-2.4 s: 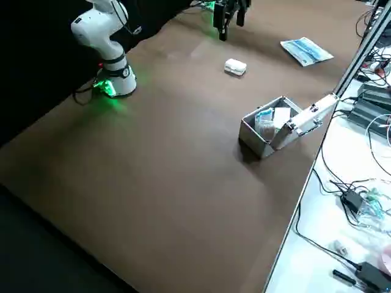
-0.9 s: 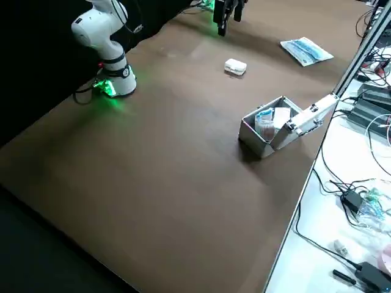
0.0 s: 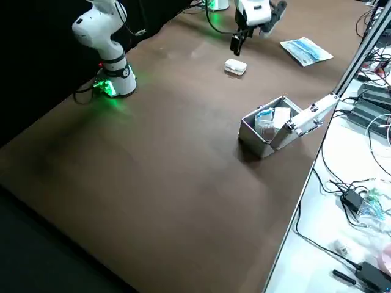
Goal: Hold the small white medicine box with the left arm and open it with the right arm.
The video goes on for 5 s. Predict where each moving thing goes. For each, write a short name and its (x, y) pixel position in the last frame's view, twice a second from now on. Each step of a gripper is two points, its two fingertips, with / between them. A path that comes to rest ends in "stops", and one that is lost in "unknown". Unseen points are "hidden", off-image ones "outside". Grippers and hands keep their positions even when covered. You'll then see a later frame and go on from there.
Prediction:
left gripper: (236, 54)/(238, 53) (236, 63)/(238, 62) (235, 69)/(237, 67) (233, 69)/(235, 68) stops
right gripper: outside outside (298, 17)/(286, 5) (289, 27)/(277, 15) (281, 38)/(269, 26) (274, 48)/(262, 39) (267, 58)/(255, 50) (260, 67)/(248, 59) (256, 69)/(245, 61) (252, 72)/(241, 64) (248, 74)/(238, 65)

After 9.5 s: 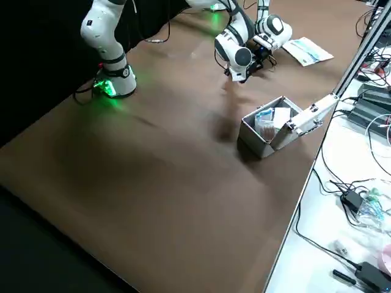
left gripper: (232, 69)/(234, 68) (233, 67)/(235, 66) (233, 66)/(235, 65) (234, 65)/(236, 63) (235, 64)/(236, 62) stops
right gripper: (244, 71)/(239, 67) (244, 71)/(240, 67) (245, 71)/(240, 67) (246, 72)/(240, 66) (248, 73)/(241, 66) (251, 73)/(242, 64) (258, 66)/(247, 57) (265, 57)/(254, 47) (272, 47)/(263, 36) outside outside

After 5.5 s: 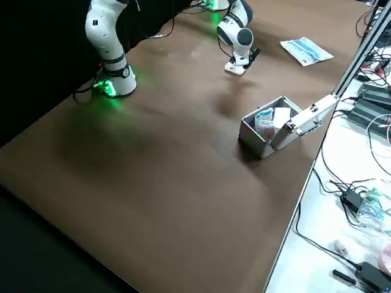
left gripper: (237, 62)/(239, 61) (237, 62)/(239, 61) (237, 61)/(239, 60) (239, 56)/(240, 54) (241, 50)/(242, 48) (240, 46)/(241, 45) (232, 47)/(235, 46) (226, 46)/(229, 44) (221, 37)/(229, 30) (217, 28)/(229, 16) (213, 23)/(229, 8)

